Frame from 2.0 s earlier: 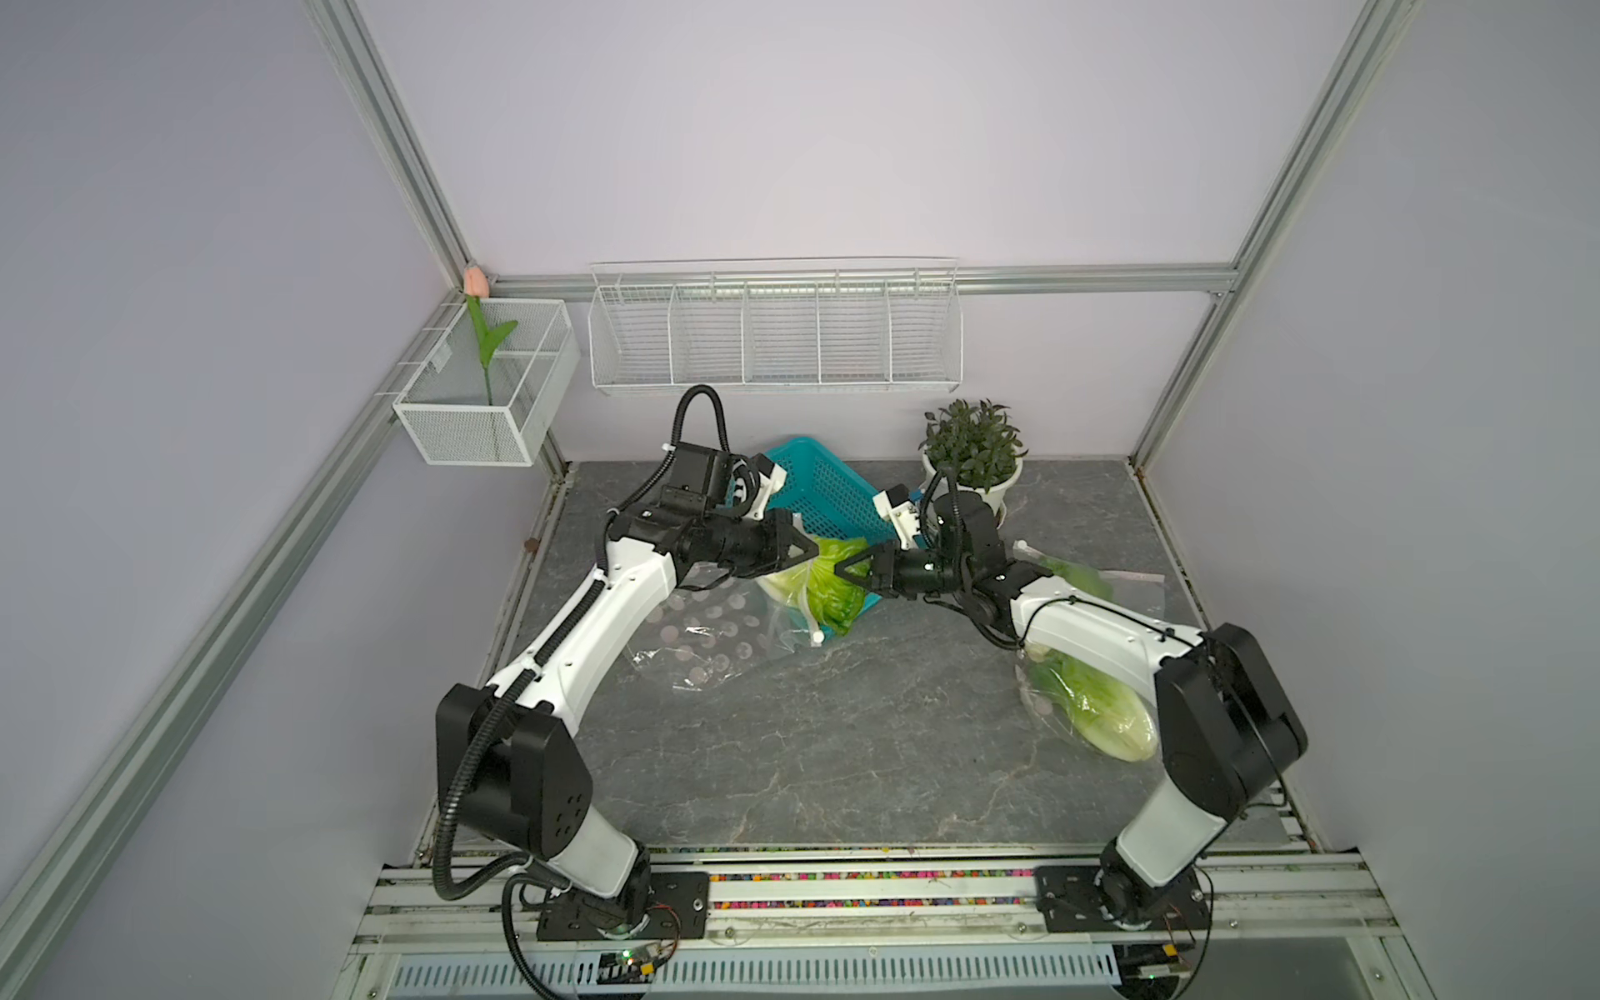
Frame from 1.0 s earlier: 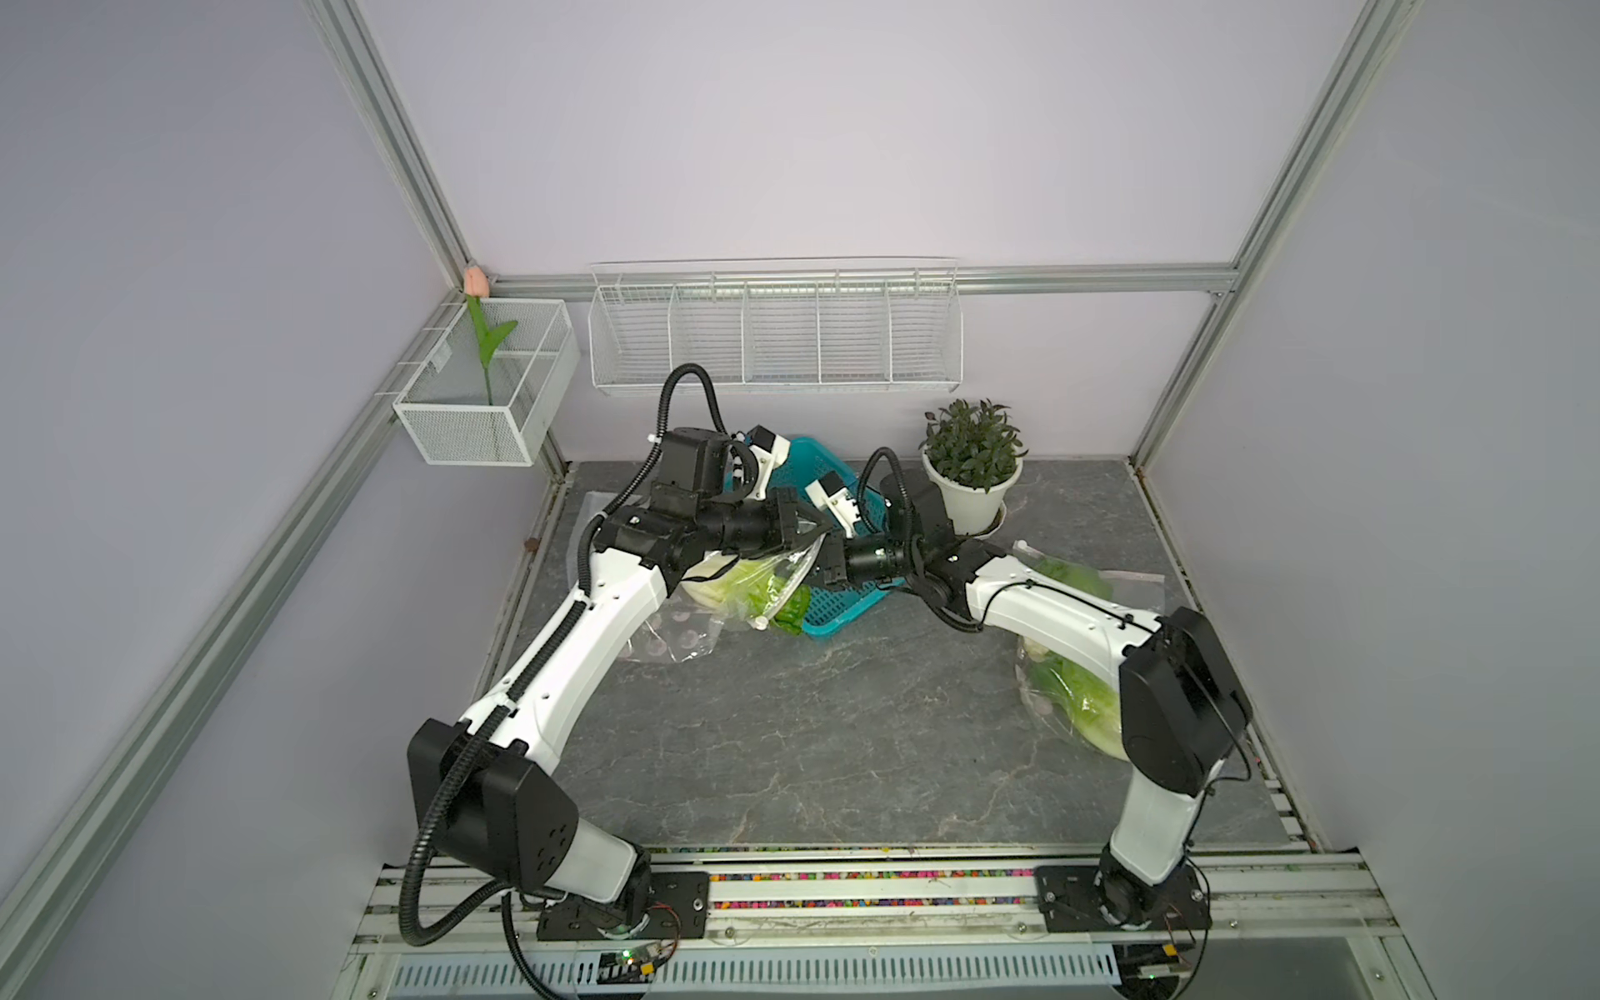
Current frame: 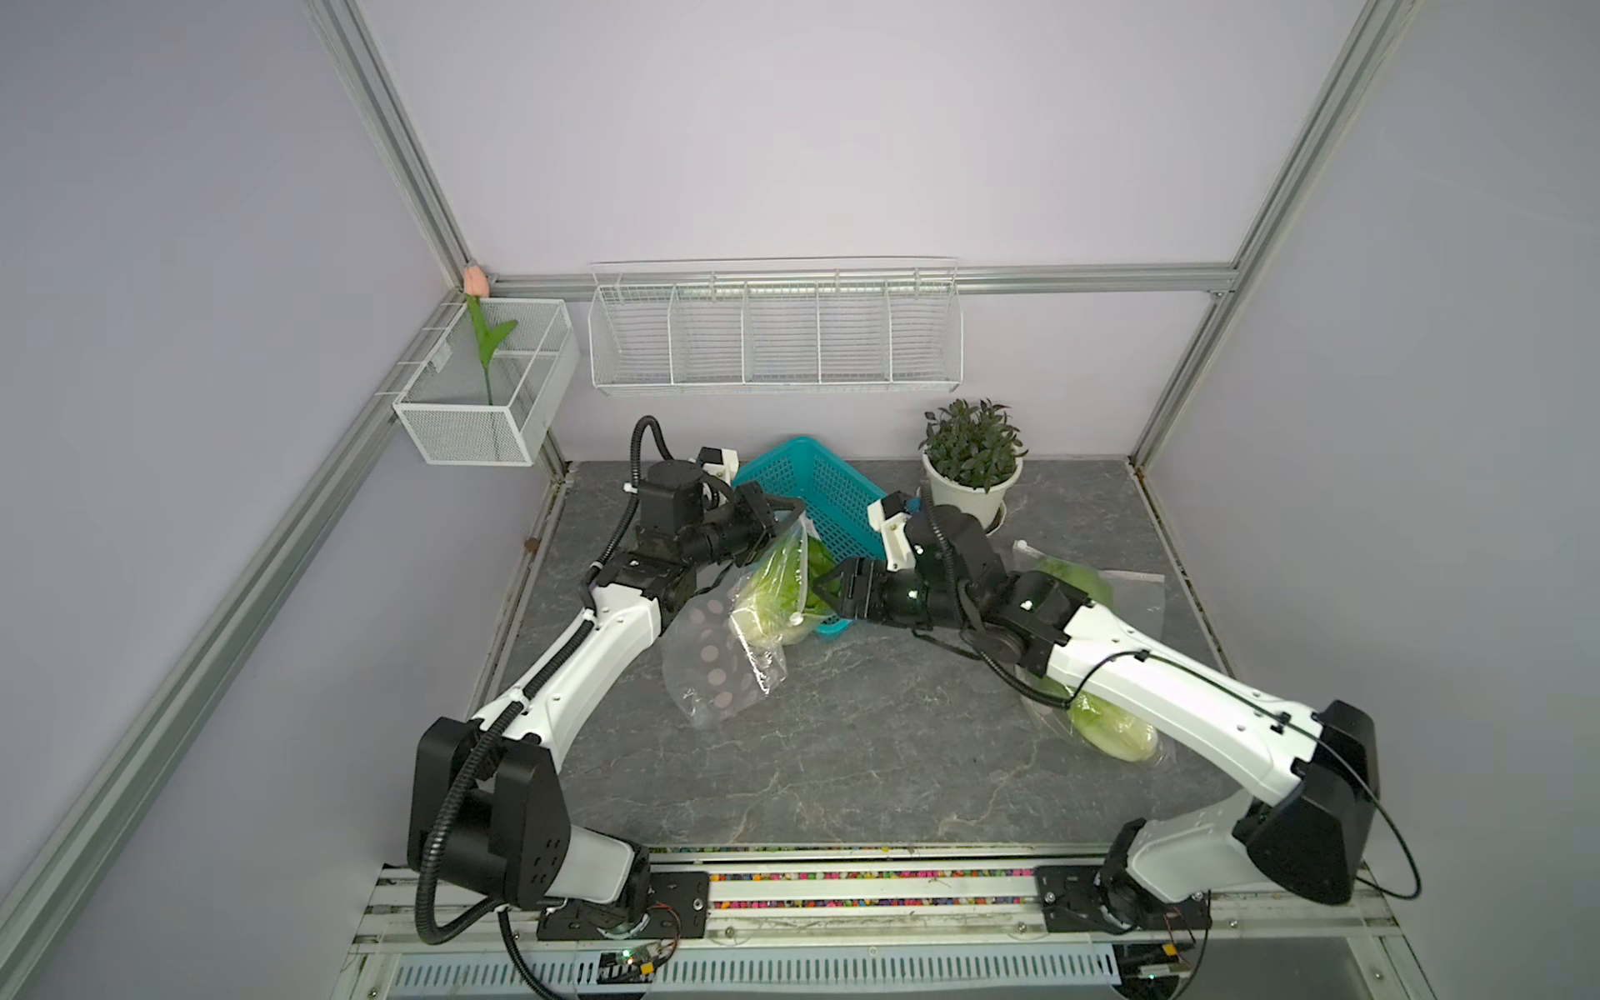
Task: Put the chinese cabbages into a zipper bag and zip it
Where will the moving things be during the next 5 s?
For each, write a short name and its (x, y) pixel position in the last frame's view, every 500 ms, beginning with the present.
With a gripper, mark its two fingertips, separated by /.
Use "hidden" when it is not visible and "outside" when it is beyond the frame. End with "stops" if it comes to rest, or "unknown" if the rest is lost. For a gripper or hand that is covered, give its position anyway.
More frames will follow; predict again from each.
chinese cabbage: (785, 587) (781, 589) (777, 590) (783, 645) (784, 645) (787, 645) (795, 647) (803, 649) stops
clear zipper bag with pink dots: (743, 625) (740, 627) (737, 630) (805, 627) (805, 627) (806, 627) (811, 624) stops
robot's left gripper: (801, 507)/(802, 506) (800, 511)/(801, 510) (792, 510)/(793, 508) (783, 541)/(784, 540) (780, 546)/(781, 544) (777, 539)/(777, 538) (728, 511)/(752, 492) (823, 486)/(857, 504) (878, 509)/(886, 518) (884, 514)/(888, 518) (889, 522)/(891, 526)
robot's right gripper: (815, 583)/(848, 590) (784, 612)/(814, 624) (793, 620)/(800, 623) (844, 558)/(853, 557) (847, 591)/(870, 587) (850, 553)/(860, 550) (860, 538)/(861, 538) (875, 533)/(876, 532) stops

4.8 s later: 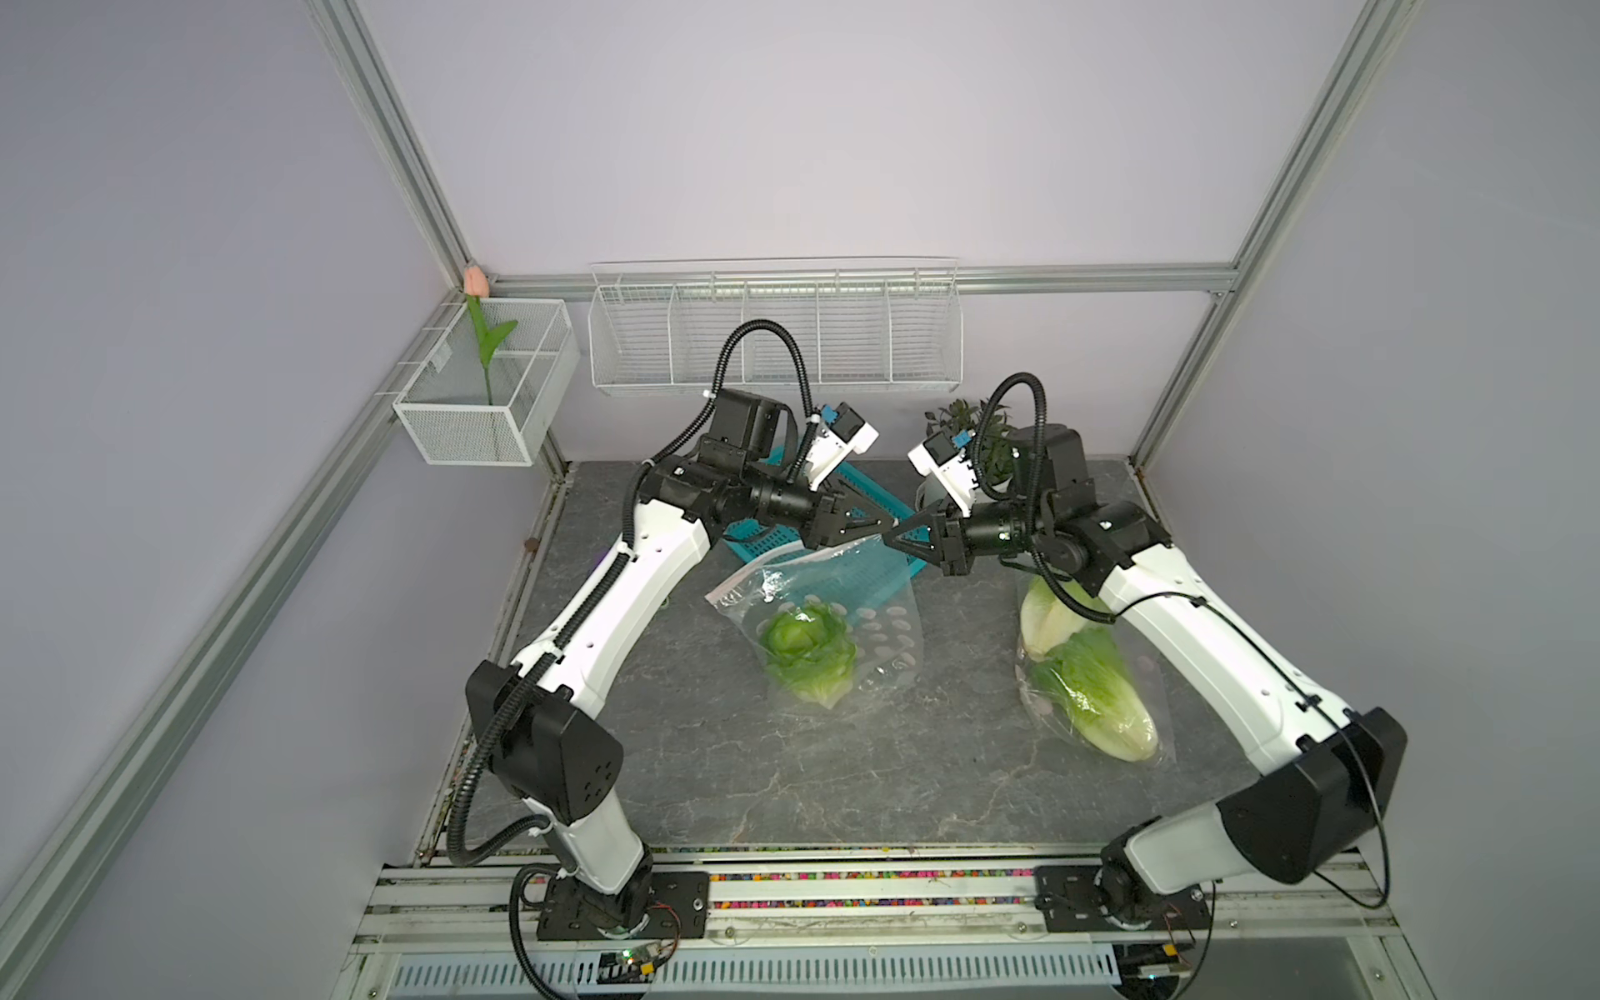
robot's left gripper: (887, 519)/(892, 526) (887, 525)/(889, 529) (881, 524)/(883, 528) (883, 524)/(885, 527) (881, 524)/(883, 527) (871, 521)/(874, 524) (880, 522)/(882, 525) (880, 520)/(883, 523) (874, 519)/(877, 521) stops

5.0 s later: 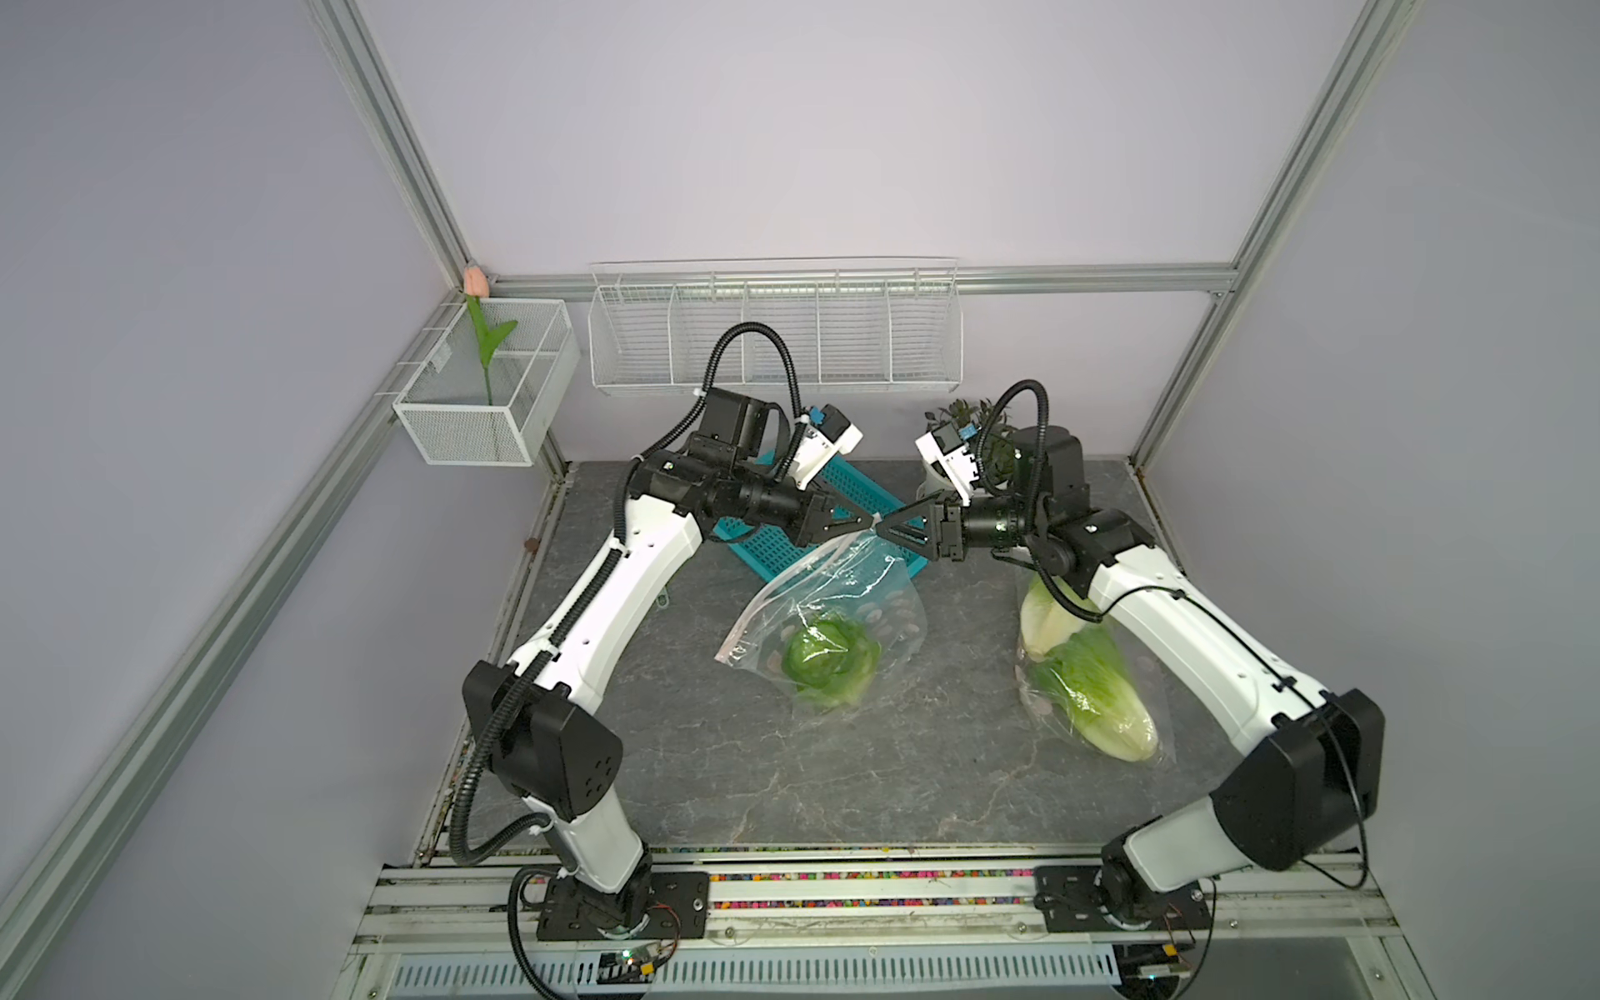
chinese cabbage: (830, 660) (830, 657) (828, 657) (830, 660) (845, 655) (848, 655) (861, 654) (901, 652) (955, 650) (942, 641) (940, 637)
clear zipper bag with pink dots: (830, 620) (830, 618) (830, 618) (832, 618) (845, 612) (848, 611) (867, 610) (904, 613) (945, 623) (916, 618) (906, 612)
robot's left gripper: (866, 519)/(869, 522) (873, 516)/(876, 519) (866, 515)/(875, 524) (862, 519)/(865, 522) (841, 518)/(853, 531) (834, 554)/(846, 564) (841, 530)/(845, 534) (852, 500)/(873, 517) (891, 566)/(920, 589) (840, 559)/(872, 569) (823, 547)/(844, 547)
robot's right gripper: (877, 529)/(885, 522) (860, 544)/(862, 540) (862, 540)/(862, 540) (863, 540)/(864, 539) (875, 529)/(875, 528) (880, 527)/(880, 526) (913, 545)/(913, 544) (982, 525)/(983, 524) (919, 538)/(920, 538) (853, 521)/(865, 525) (924, 536)/(945, 539)

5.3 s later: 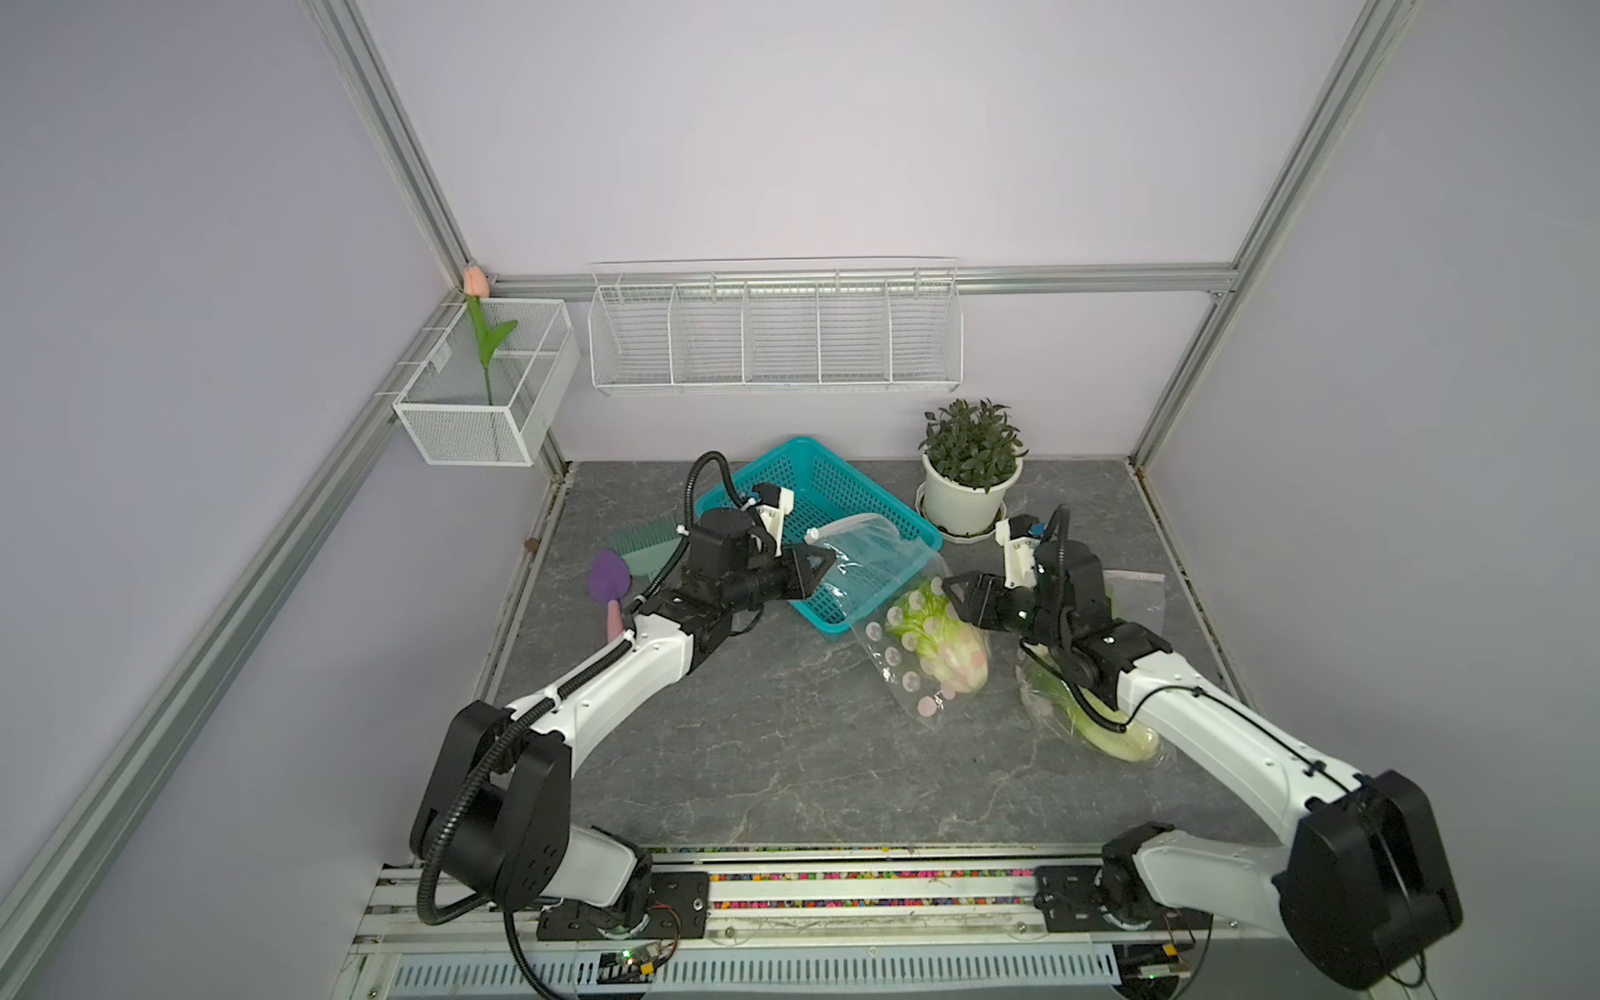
chinese cabbage: (940, 637) (870, 662) (865, 665) (864, 665) (852, 652) (833, 629) (835, 634) (835, 632) (835, 632) (834, 637) (830, 647)
clear zipper bag with pink dots: (903, 612) (845, 615) (837, 620) (837, 618) (837, 608) (836, 597) (837, 604) stops
robot's left gripper: (829, 556)/(833, 556) (796, 538)/(798, 538) (780, 540)/(788, 537) (778, 536)/(779, 535) (814, 508)/(816, 509) (842, 545)/(843, 546) (842, 547)/(843, 549) (843, 545)/(844, 547) (844, 545)/(845, 546) (845, 537)/(845, 538) (837, 527)/(843, 532)
robot's right gripper: (942, 584)/(967, 588) (888, 651)/(907, 653) (883, 661)/(901, 665) (881, 658)/(900, 662) (902, 525)/(916, 517) (884, 496)/(885, 477) (858, 526)/(857, 503) (851, 536)/(852, 520) stops

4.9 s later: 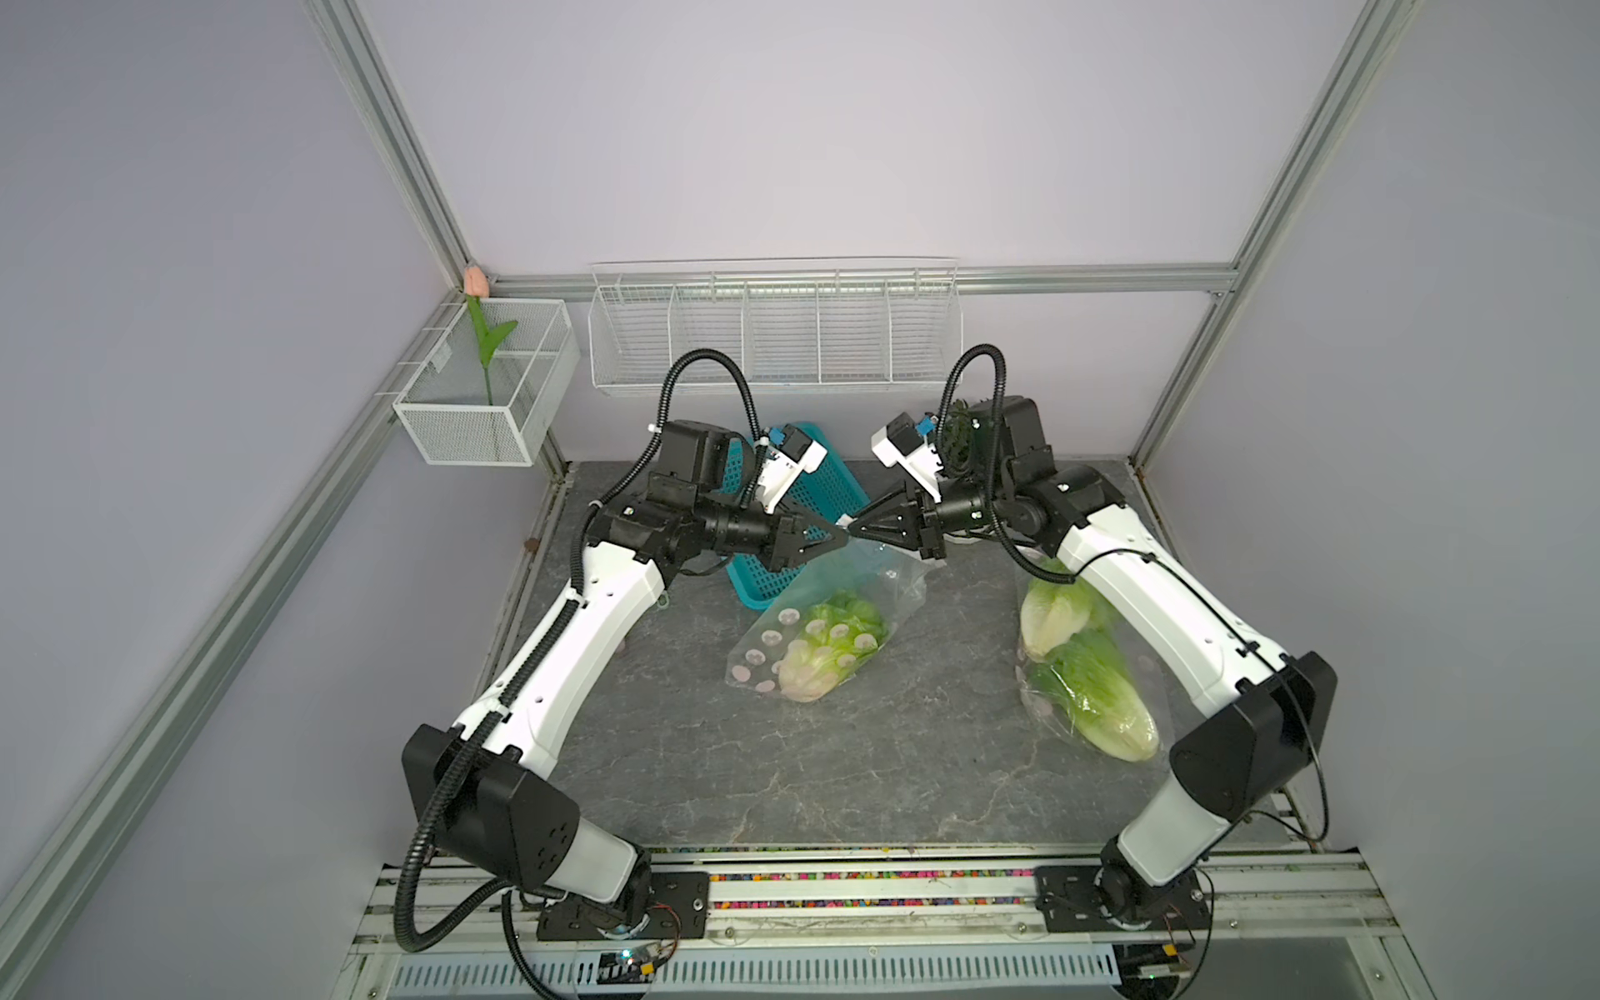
chinese cabbage: (830, 647) (832, 647) (832, 646) (846, 639) (855, 637) (871, 665) (912, 672) (920, 658) stops
clear zipper bag with pink dots: (832, 615) (836, 615) (836, 610) (838, 605) (842, 602) (858, 620) (892, 618) (905, 609) stops
robot's left gripper: (841, 535)/(845, 538) (841, 524)/(847, 530) (840, 525)/(841, 526) (792, 518)/(793, 518) (752, 525)/(754, 526) (779, 537)/(781, 537) (813, 515)/(815, 514) (759, 513)/(786, 506) (651, 568)/(702, 565) (582, 624)/(633, 607) (587, 608)/(649, 590)
robot's right gripper: (850, 530)/(850, 526) (851, 533)/(851, 530) (855, 530)/(856, 527) (898, 551)/(898, 548) (939, 572)/(941, 570) (977, 598)/(979, 594) (981, 538)/(984, 537) (1001, 541)/(1012, 540) (1072, 564)/(1132, 571) (1069, 601)/(1133, 614) (1069, 590)/(1125, 600)

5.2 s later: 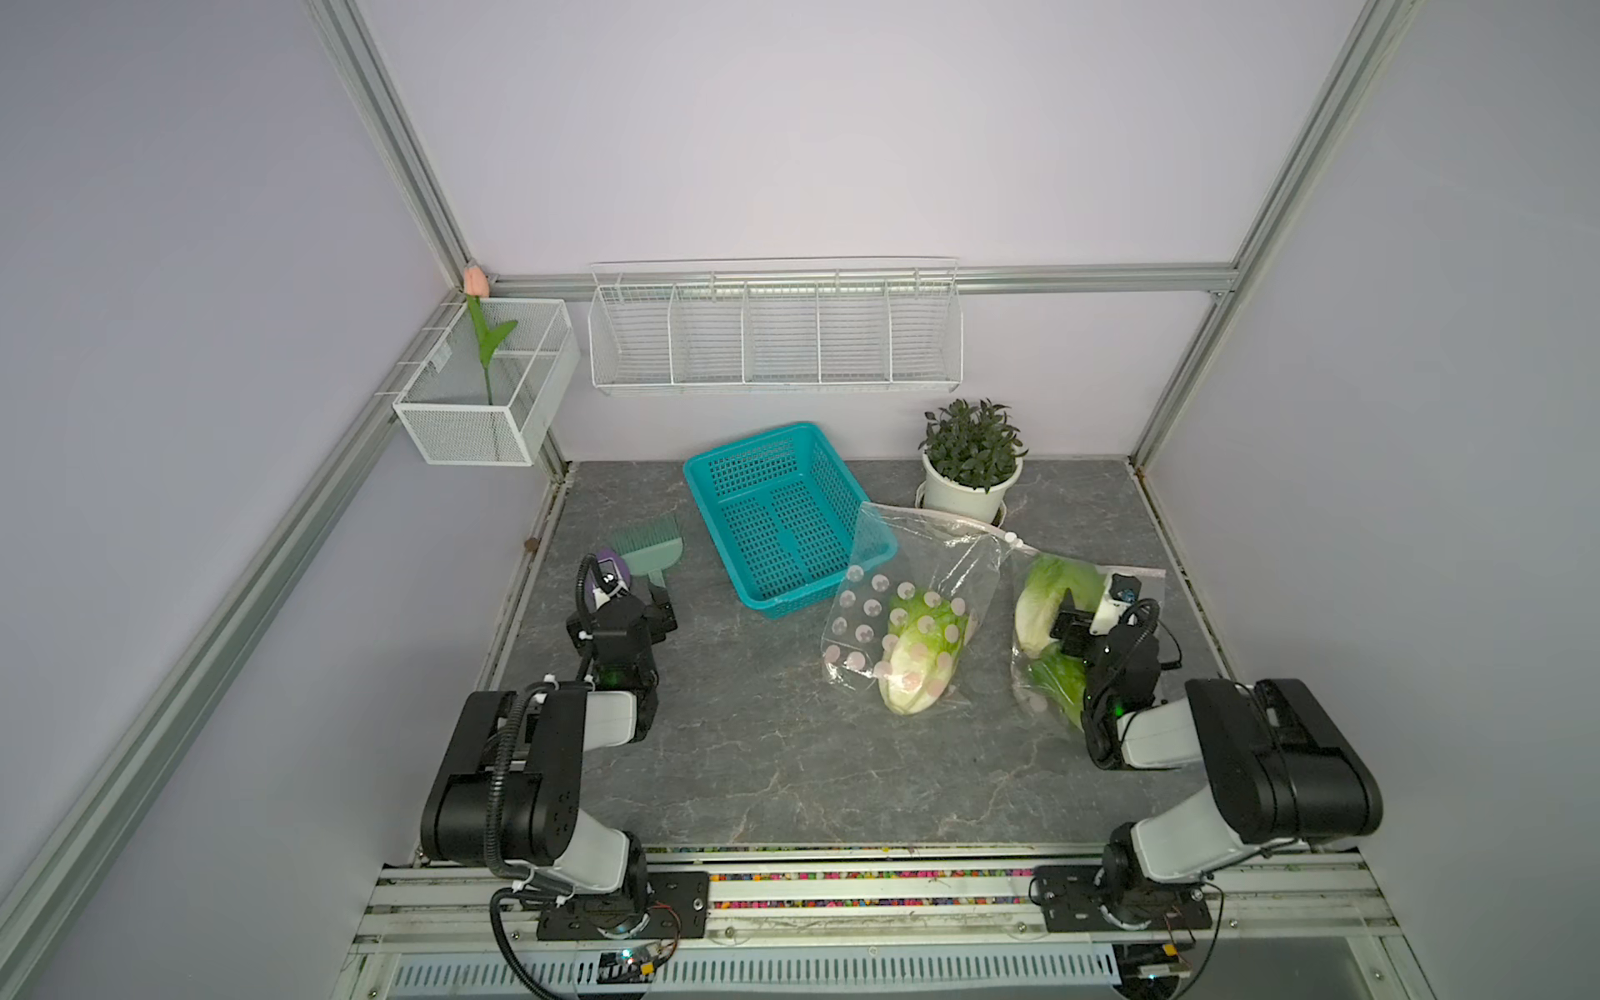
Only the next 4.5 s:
robot's right gripper: (1069, 592)/(1125, 602) (1069, 592)/(1125, 602) (1068, 592)/(1124, 602) (1042, 583)/(1099, 583) (1053, 598)/(1111, 599) (1049, 598)/(1105, 600) (1050, 595)/(1105, 597) stops

